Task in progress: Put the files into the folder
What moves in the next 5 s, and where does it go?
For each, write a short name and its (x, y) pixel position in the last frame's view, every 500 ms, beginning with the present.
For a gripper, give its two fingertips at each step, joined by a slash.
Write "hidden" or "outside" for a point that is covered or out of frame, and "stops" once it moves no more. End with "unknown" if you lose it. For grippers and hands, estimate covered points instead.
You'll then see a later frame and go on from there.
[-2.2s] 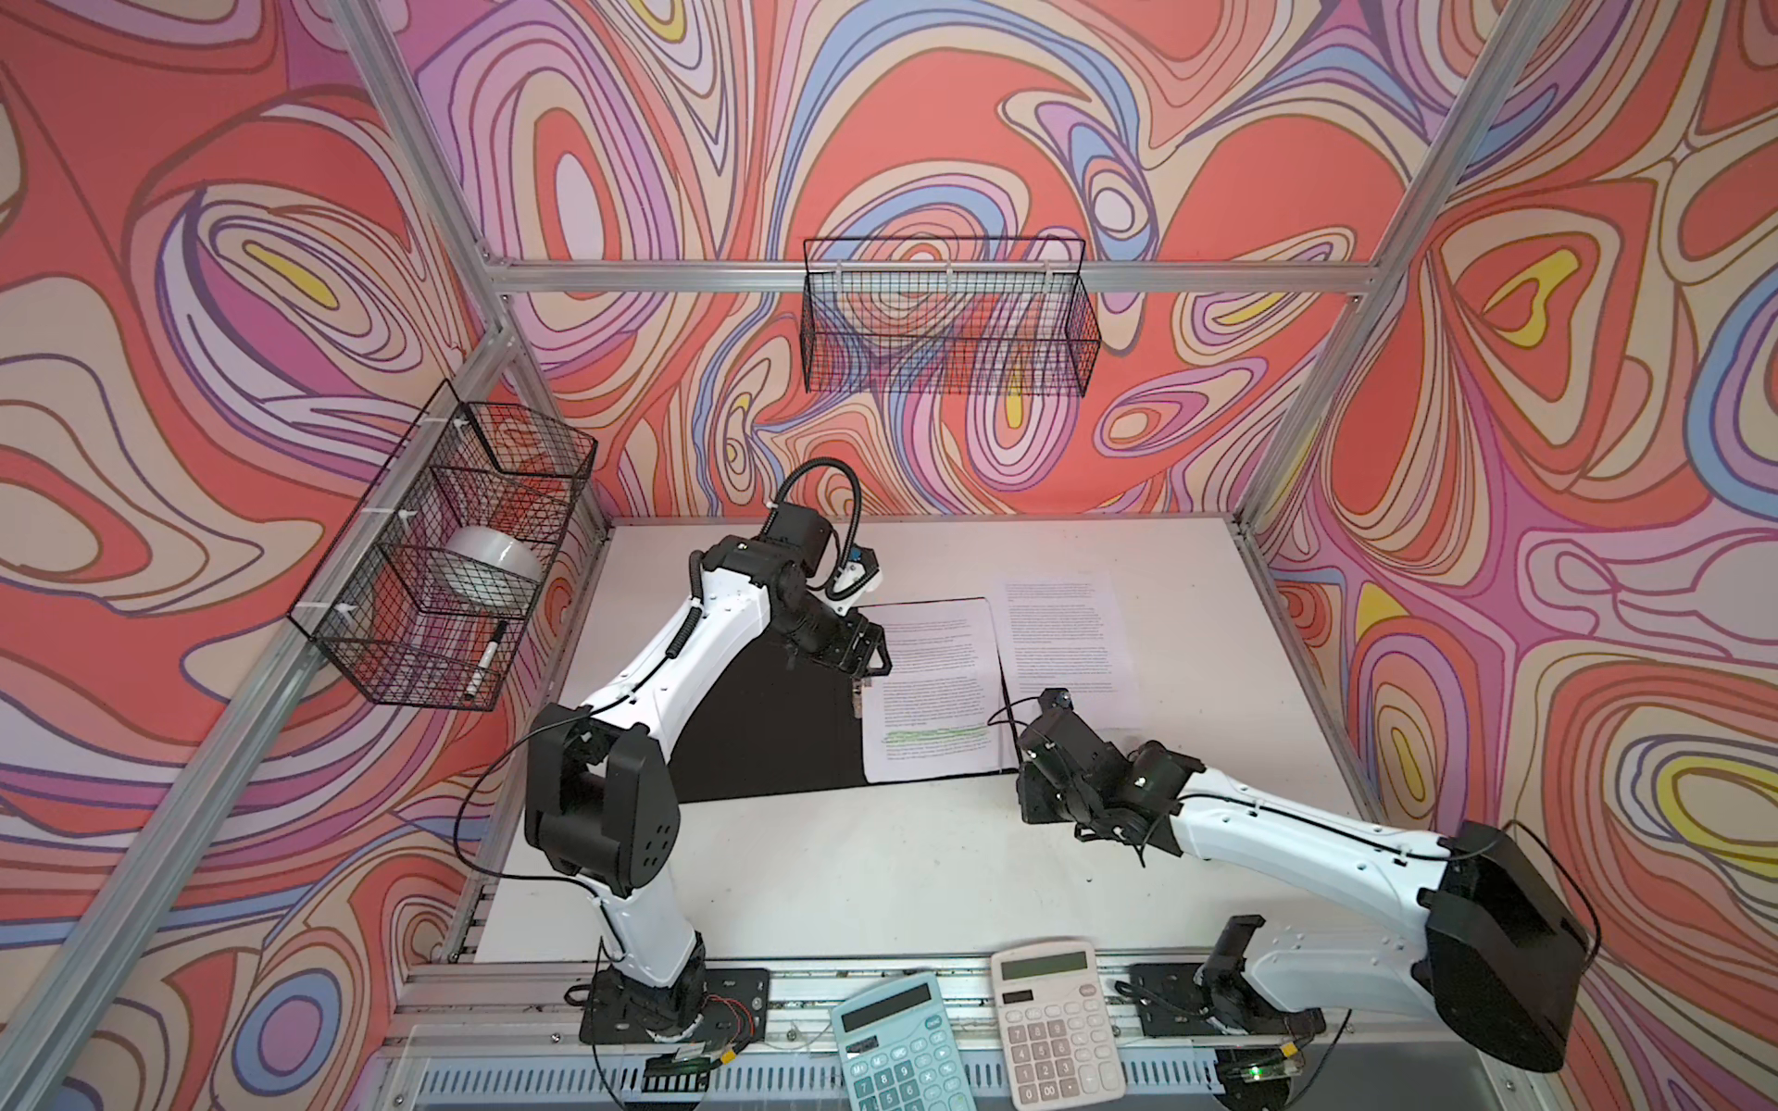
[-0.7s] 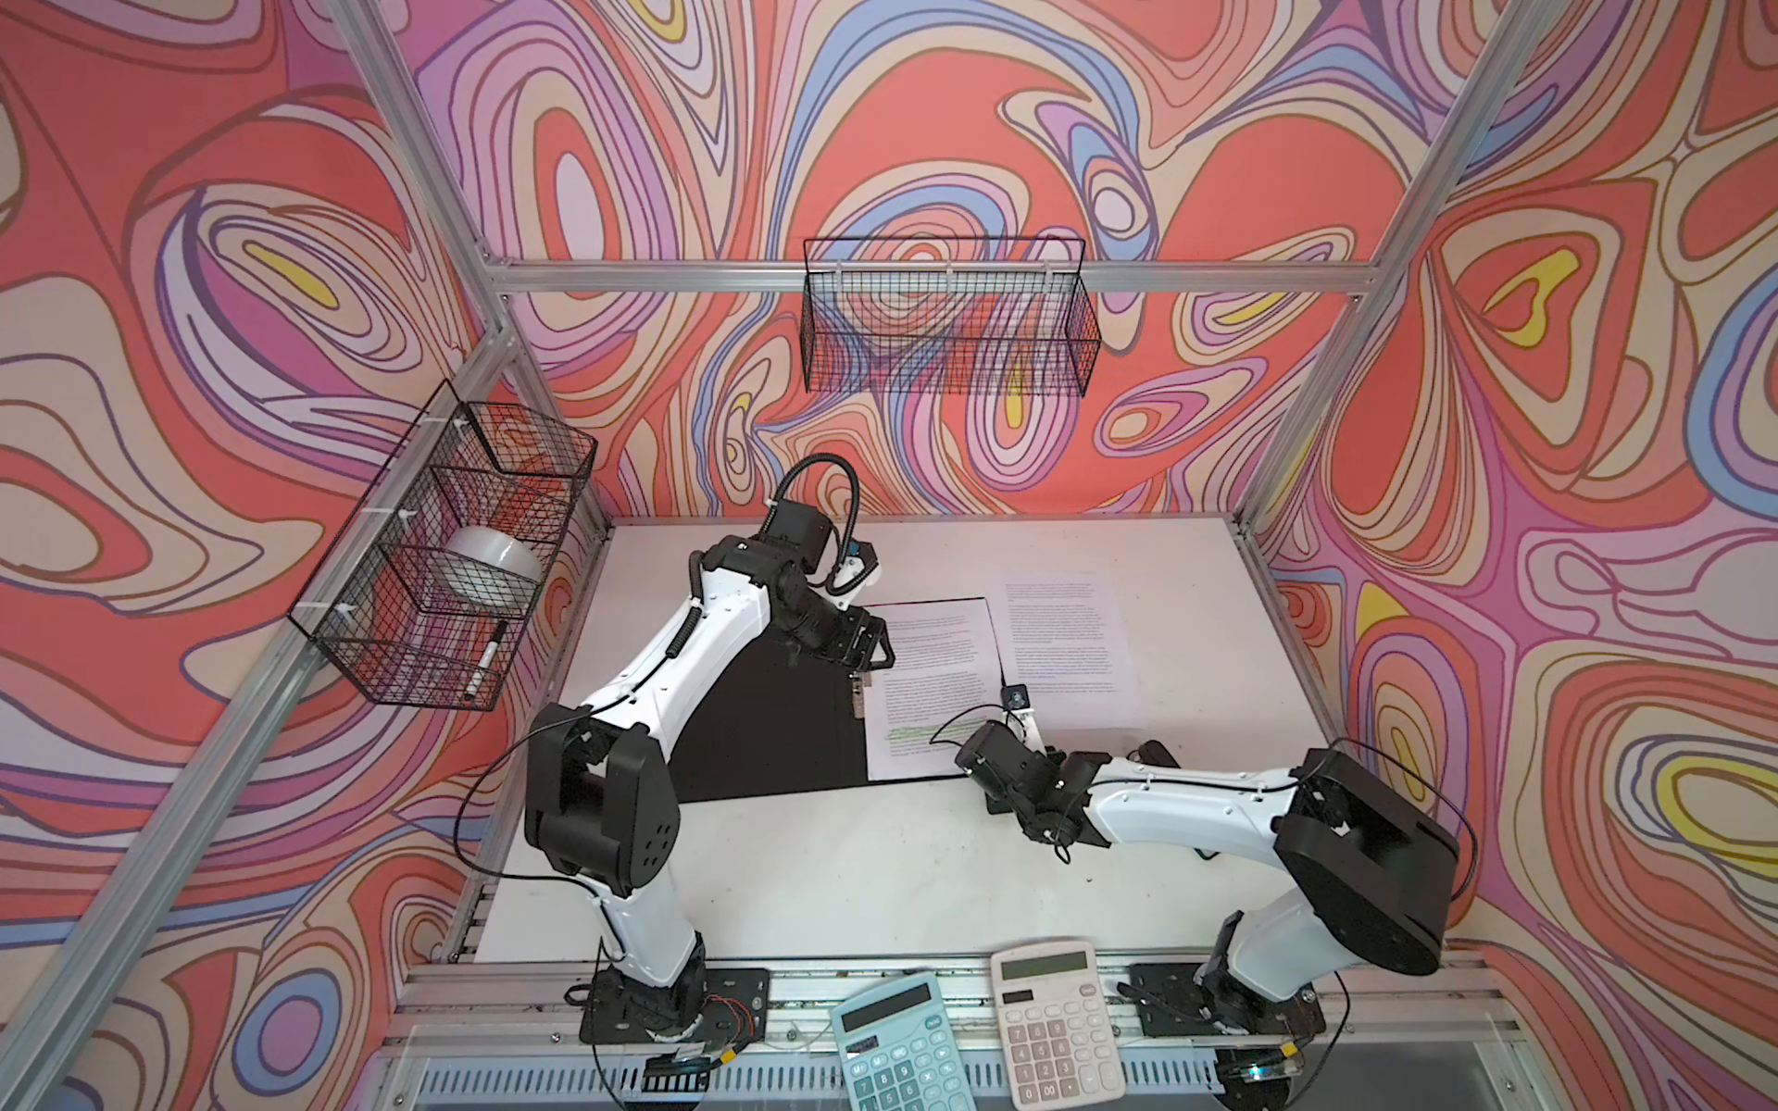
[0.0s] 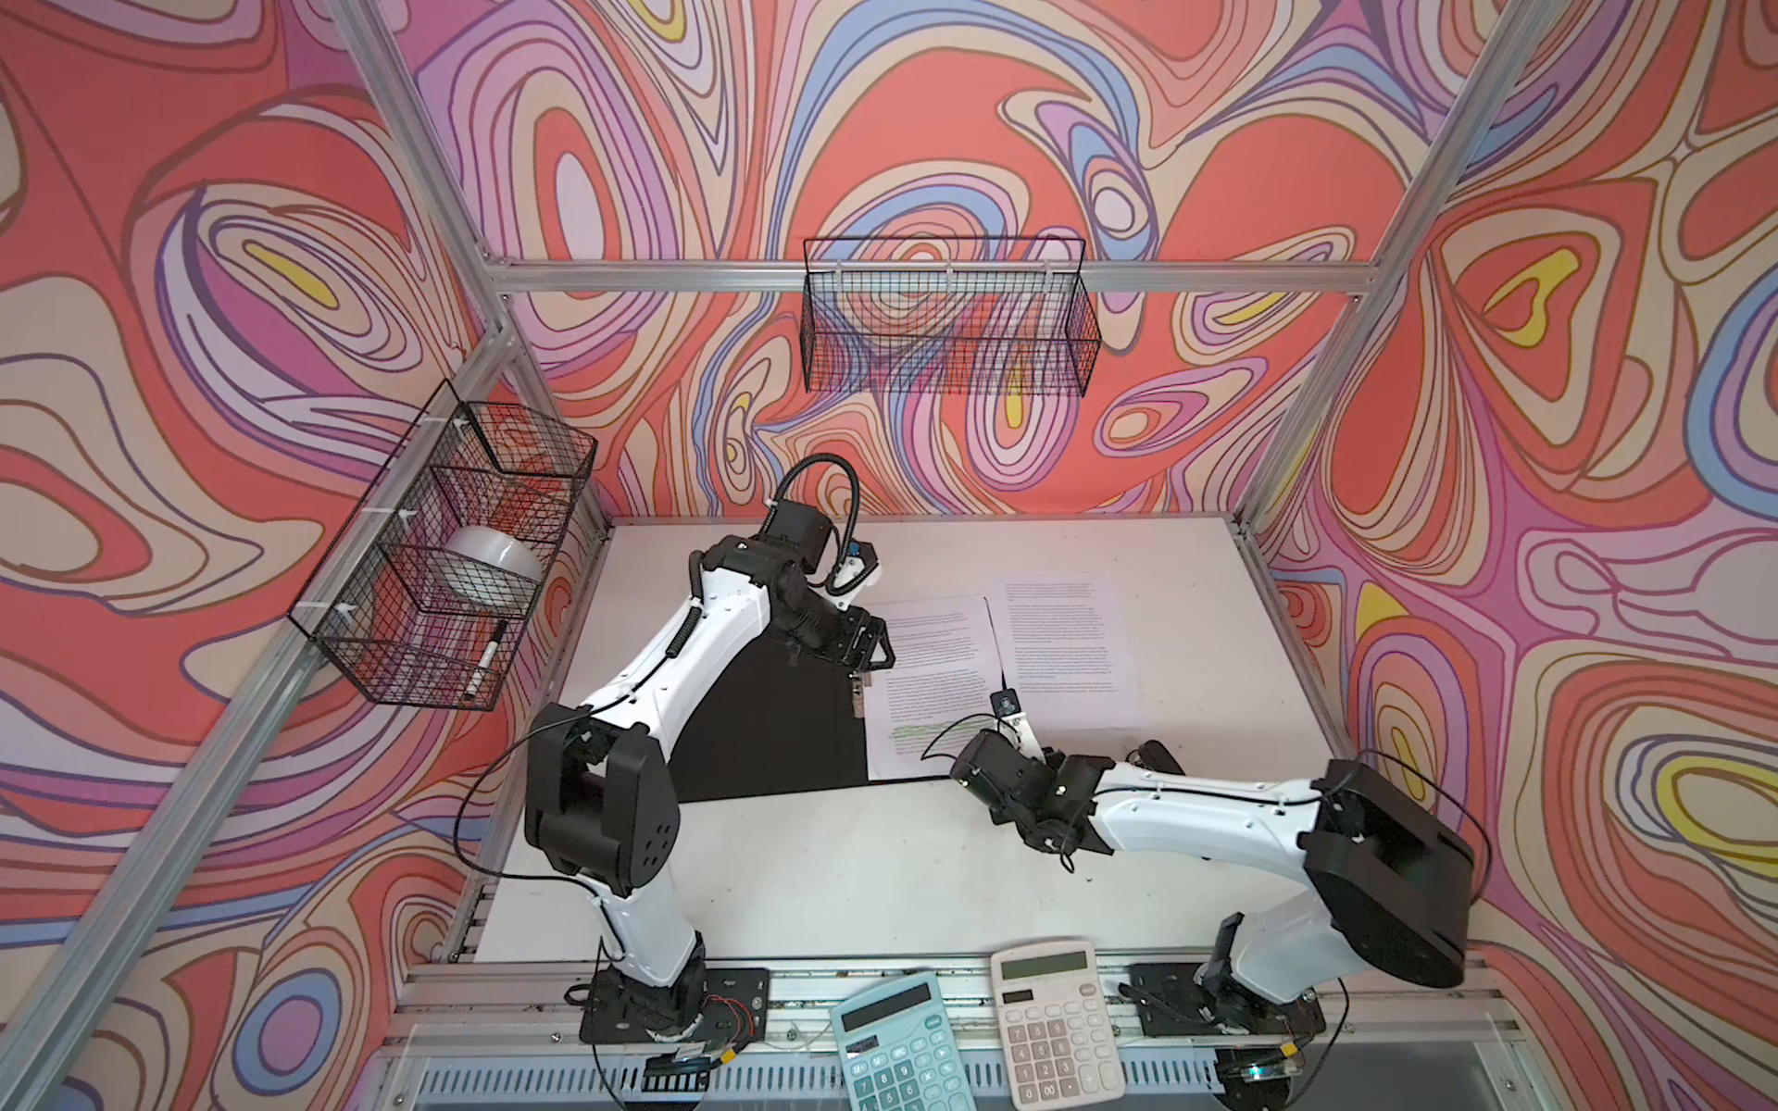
robot's left gripper: (847, 652)/(891, 663) (841, 650)/(884, 665) (831, 652)/(875, 669) (828, 652)/(873, 669) (826, 658)/(871, 674) (825, 662)/(869, 679) (824, 664)/(869, 680) (807, 654)/(853, 674) (808, 659)/(855, 678) (818, 669)/(863, 685) (820, 670)/(865, 686)
robot's right gripper: (1006, 768)/(1031, 762) (996, 722)/(1009, 721) (990, 718)/(996, 719) (986, 737)/(987, 737) (997, 726)/(999, 727) (994, 746)/(995, 746) (986, 749)/(988, 749) (987, 678)/(992, 679) (1008, 666)/(1009, 666) (996, 691)/(997, 691) (988, 697)/(988, 697)

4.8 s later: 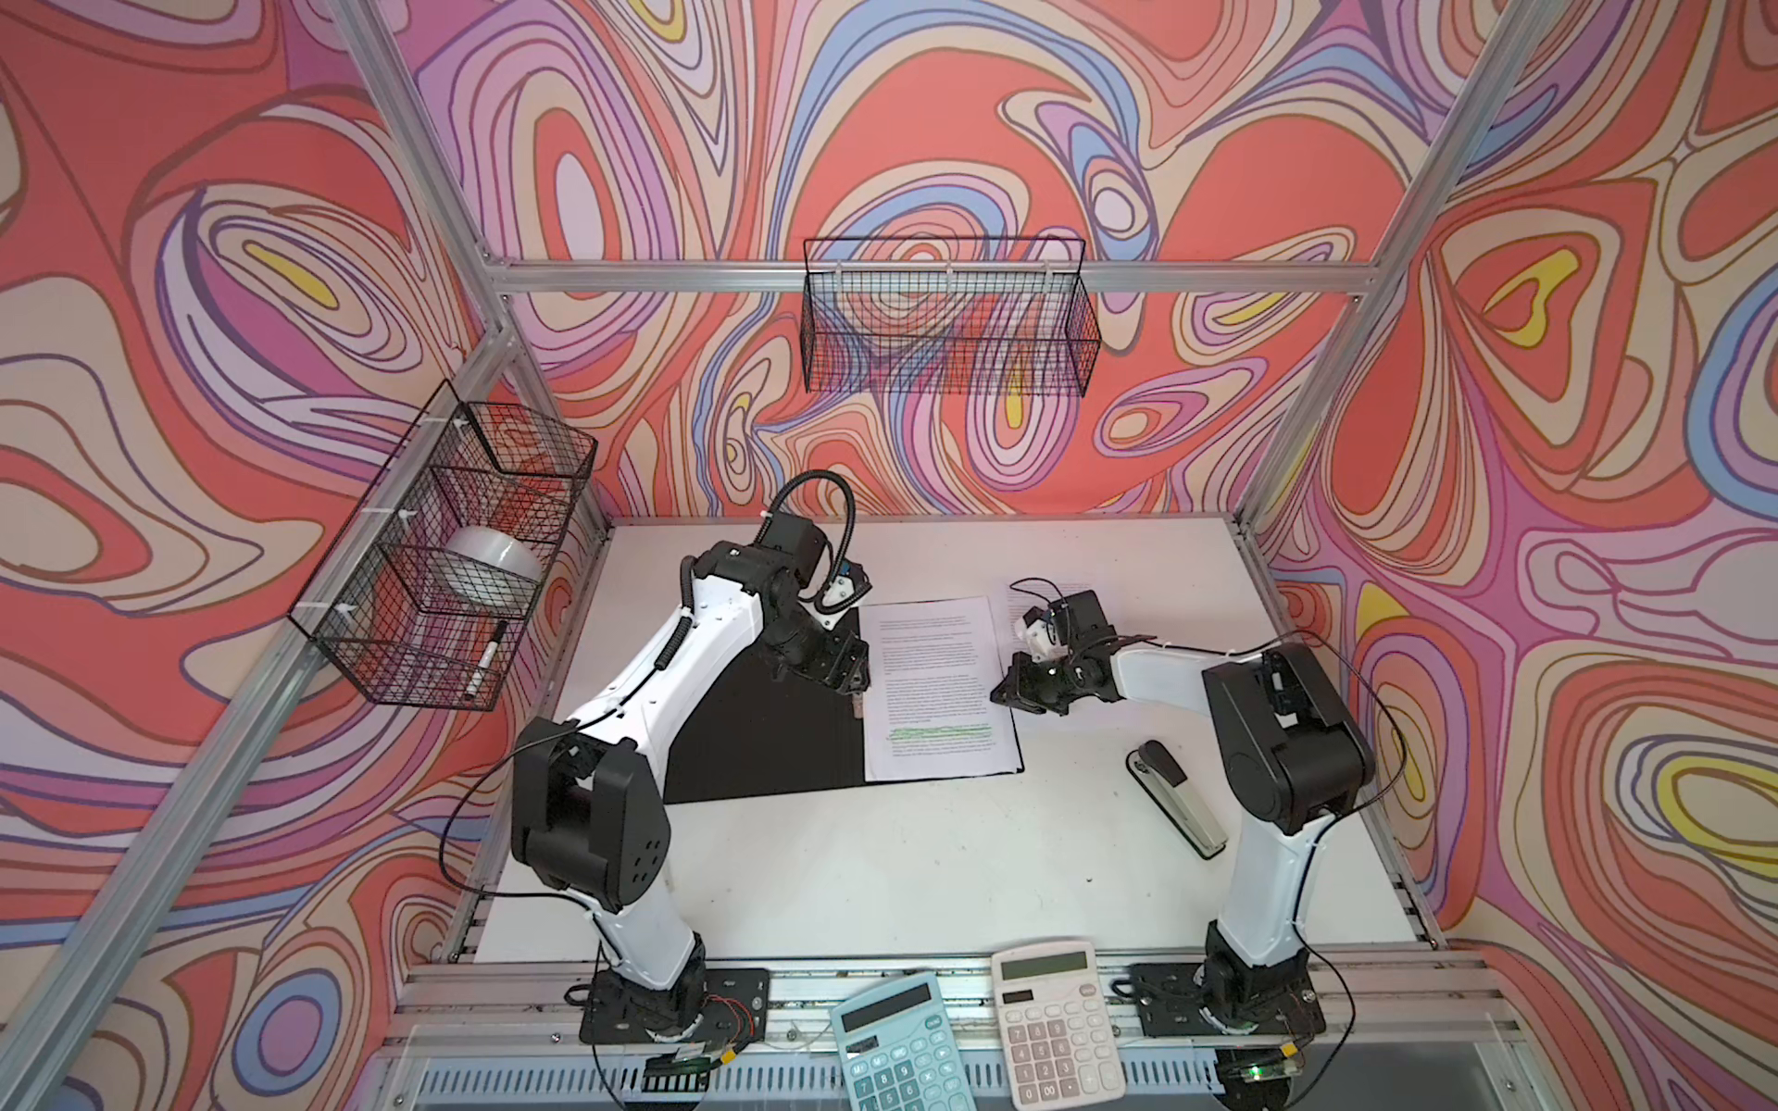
robot's right gripper: (992, 697)/(993, 697) (985, 695)/(987, 696) (984, 654)/(986, 655) (999, 656)/(999, 656) (997, 674)/(997, 675) (995, 675)/(997, 676) (1001, 657)/(1003, 659) (1005, 702)/(1007, 703) (996, 712)/(997, 713) (996, 713)/(997, 714) (1002, 695)/(1004, 696)

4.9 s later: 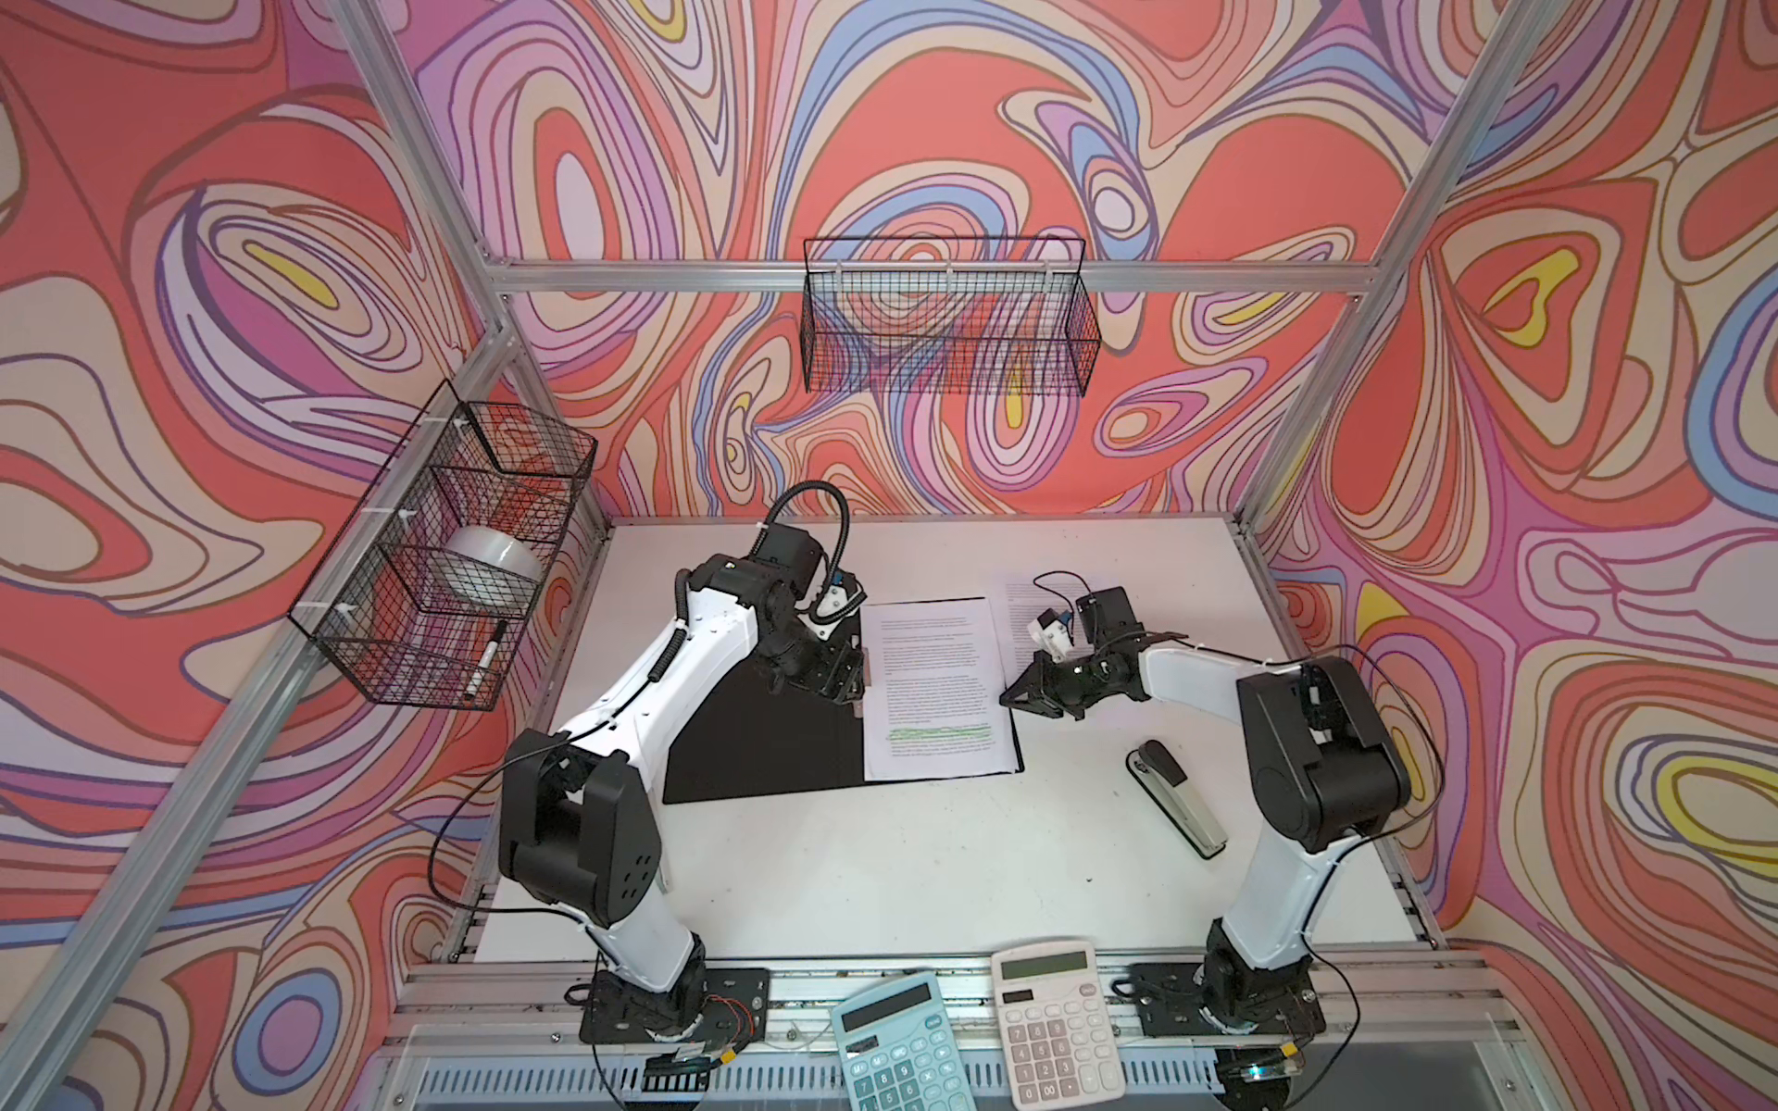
robot's right gripper: (1001, 701)/(1003, 702) (1012, 719)/(1013, 719) (1010, 739)/(1011, 740) (1007, 749)/(1008, 750) (1007, 704)/(1010, 705) (997, 646)/(1001, 647) (994, 641)/(999, 643) (993, 646)/(996, 647) (989, 643)/(993, 644) (986, 638)/(991, 639) (1003, 623)/(1015, 626)

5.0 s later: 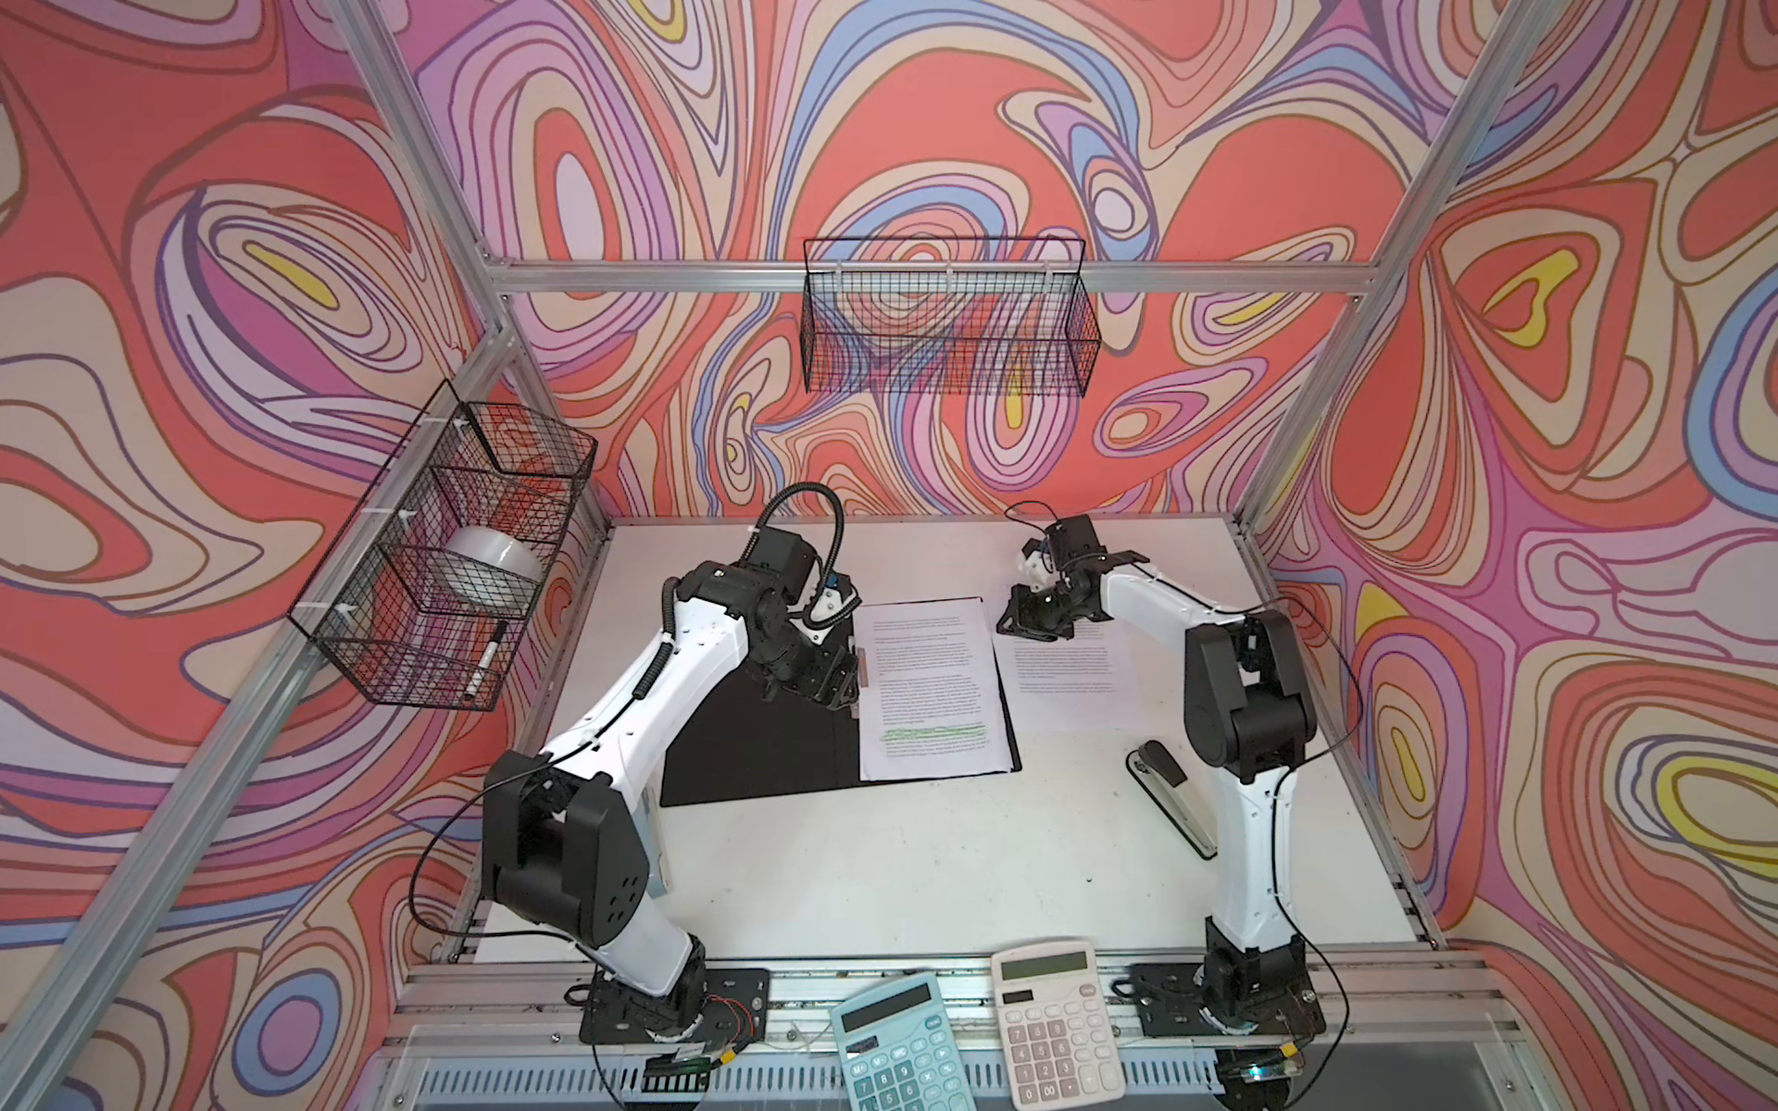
white printed sheet: (1067, 653) (1067, 653) (1067, 653) (1067, 653) (1067, 653) (1067, 653) (1070, 655) (1072, 652) (1074, 637) (1097, 598) (1074, 575)
robot's right gripper: (999, 628)/(1010, 630) (1111, 600)/(1132, 607) (1127, 674)/(1153, 684) (1127, 701)/(1157, 711) (1122, 707)/(1153, 718) (1124, 706)/(1155, 714) (1129, 708)/(1153, 714) (1132, 703)/(1142, 705) (1128, 691)/(1129, 691) (1128, 609)/(1128, 610) (1079, 579)/(1079, 579)

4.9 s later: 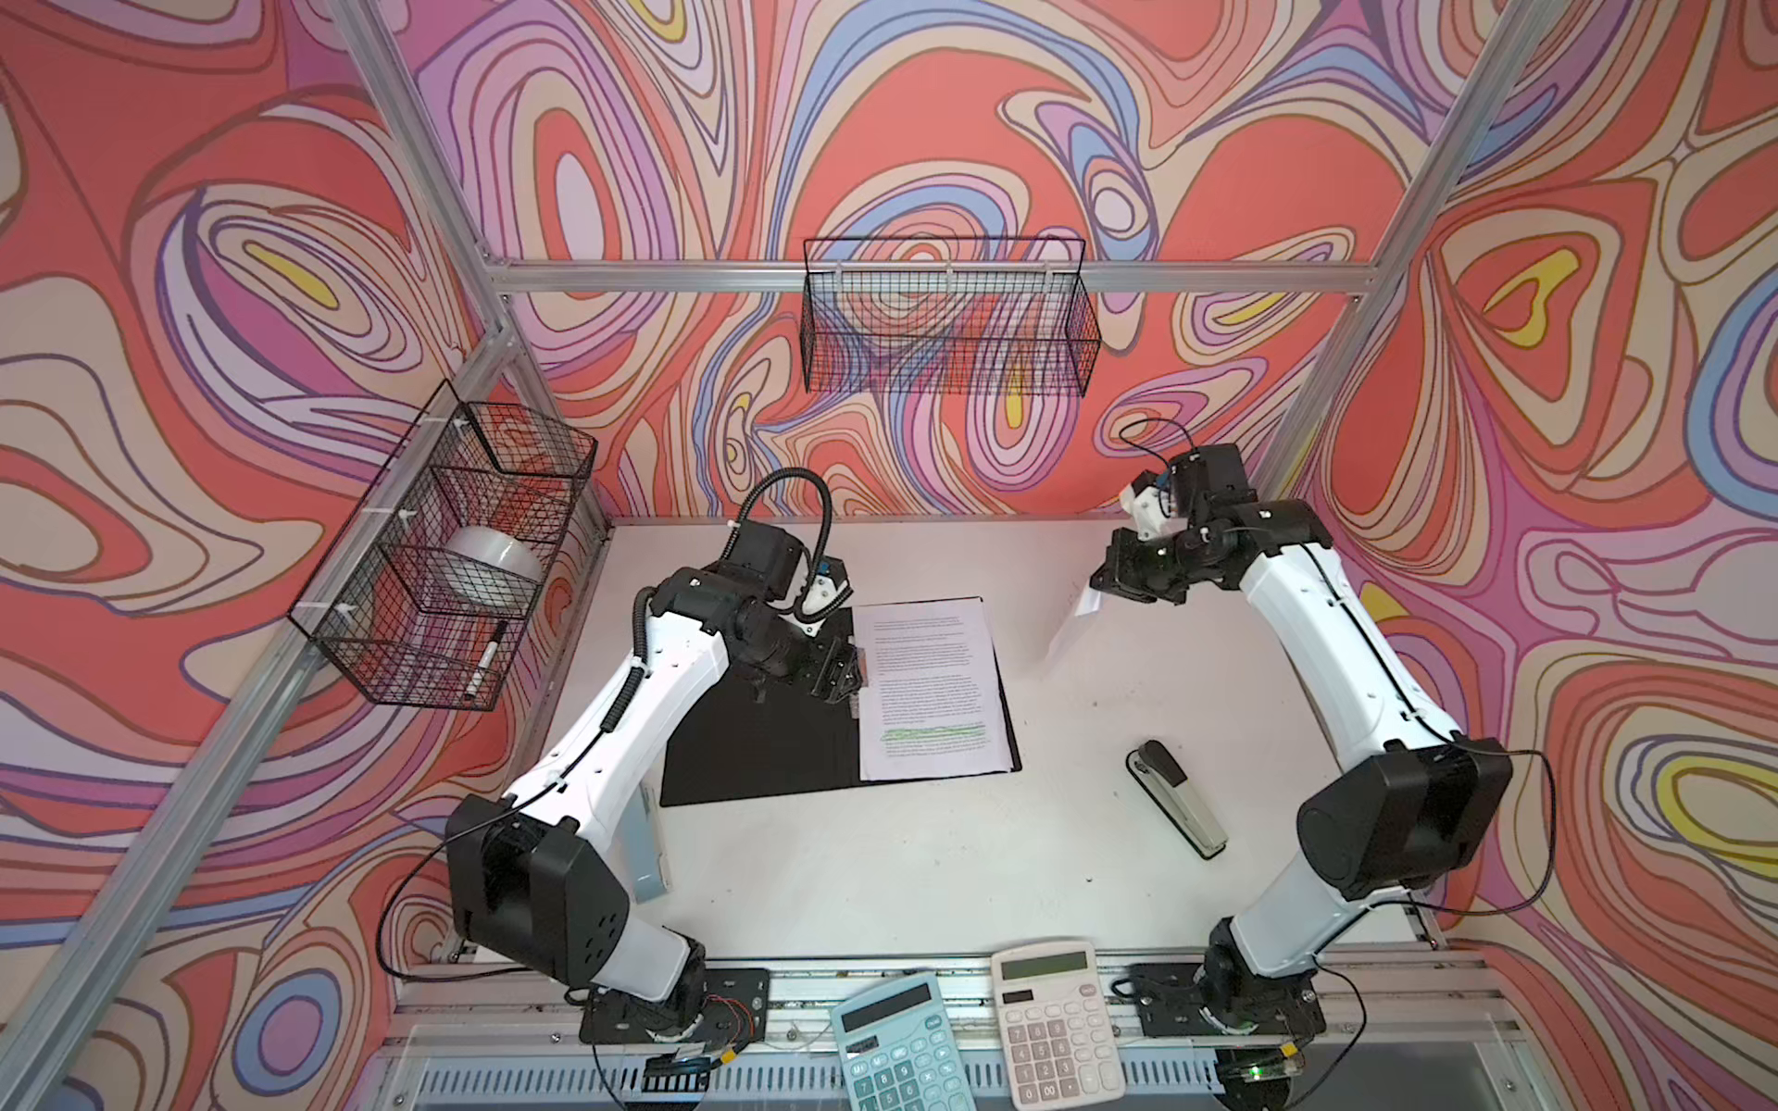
white printed sheet: (1086, 575) (995, 578) (942, 630) (955, 651) (962, 670) (954, 679) (948, 683) (945, 685) stops
robot's left gripper: (808, 667)/(857, 684) (786, 655)/(837, 668) stops
robot's right gripper: (1092, 582)/(1093, 583) (995, 573)/(996, 573) (951, 631)/(952, 631) (964, 672)/(965, 673) (985, 689)/(986, 689) (985, 707)/(986, 707) (970, 713)/(971, 713) (964, 713)/(965, 713) (972, 712)/(974, 712) (966, 718)/(971, 718) (982, 723)/(998, 722)

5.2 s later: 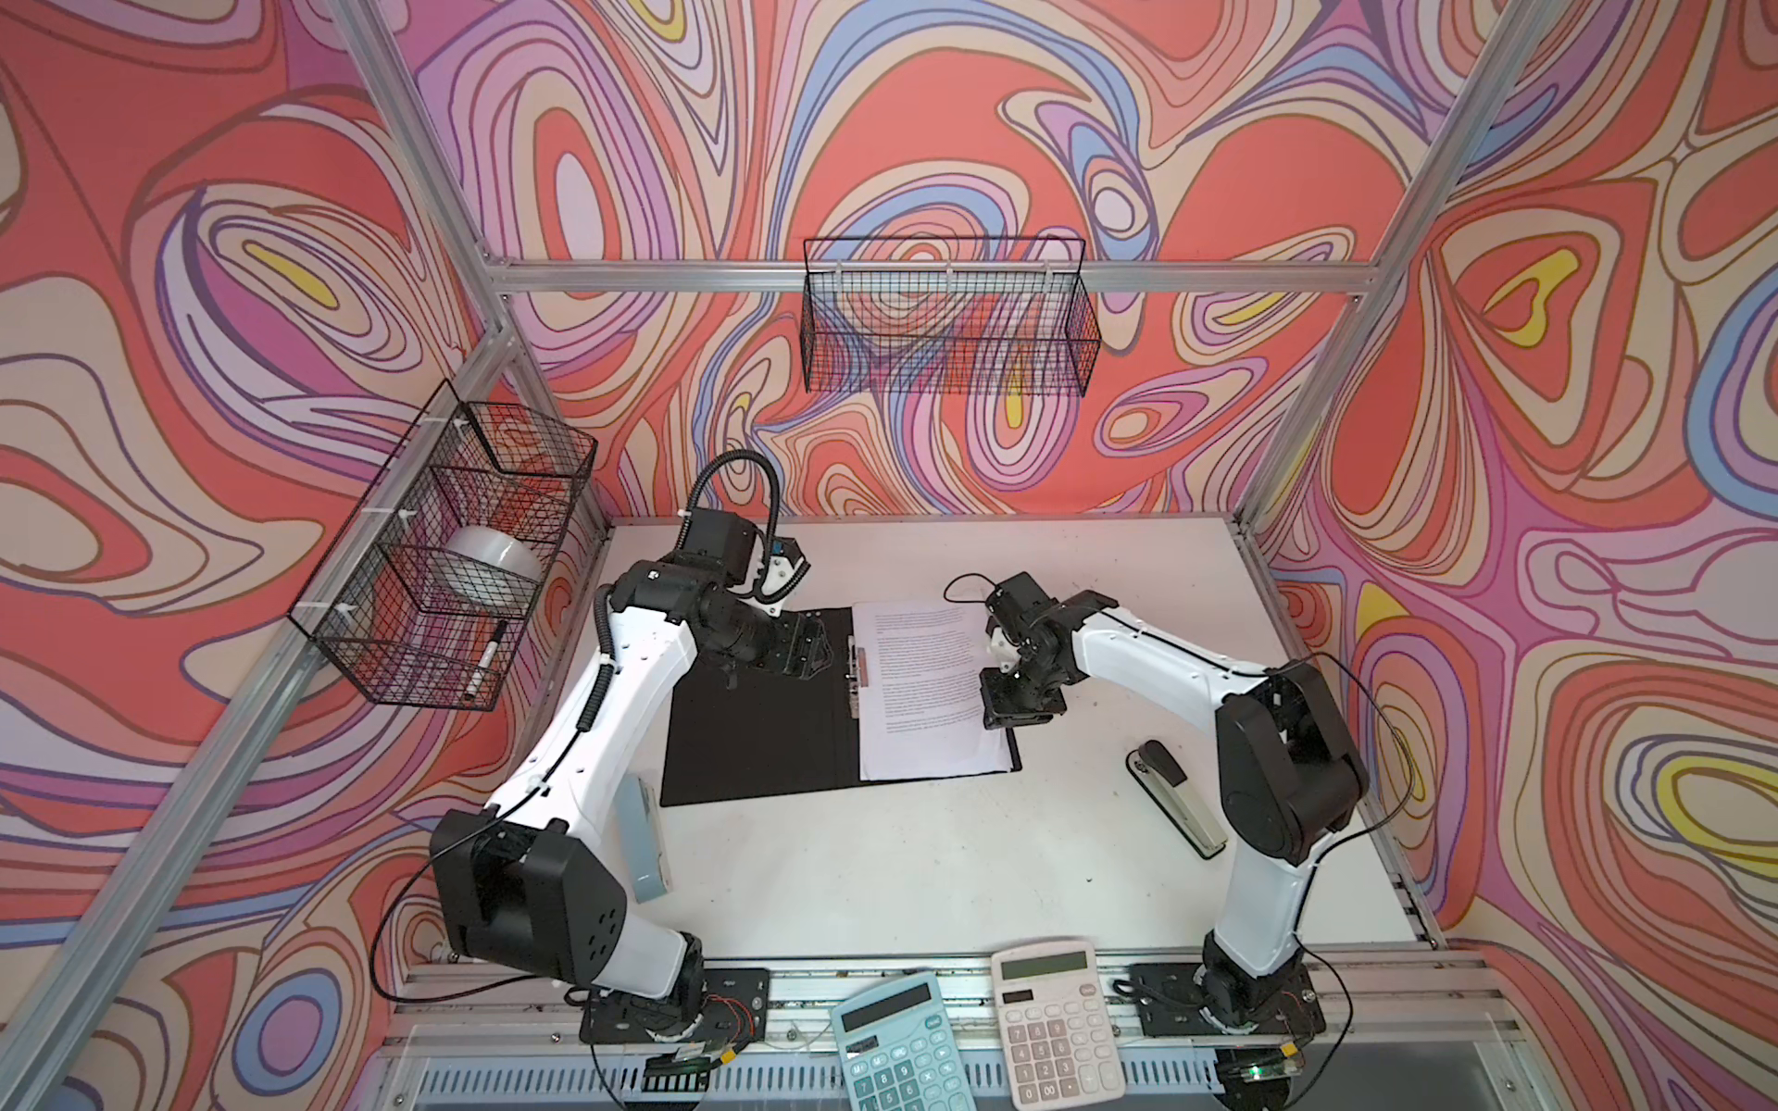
robot's left gripper: (776, 651)/(827, 659) (777, 652)/(829, 659) (777, 656)/(828, 663) (777, 657)/(828, 665) (777, 657)/(828, 665) (774, 643)/(827, 651) (782, 667)/(832, 674) (797, 686)/(842, 686) (809, 693)/(851, 690) (821, 691)/(862, 688) (822, 685)/(864, 682)
robot's right gripper: (986, 725)/(1005, 724) (996, 716)/(1014, 715) (994, 740)/(997, 740) (994, 745)/(997, 745) (993, 755)/(996, 756) (988, 719)/(997, 721) (1009, 663)/(1016, 665) (1001, 676)/(1007, 678) stops

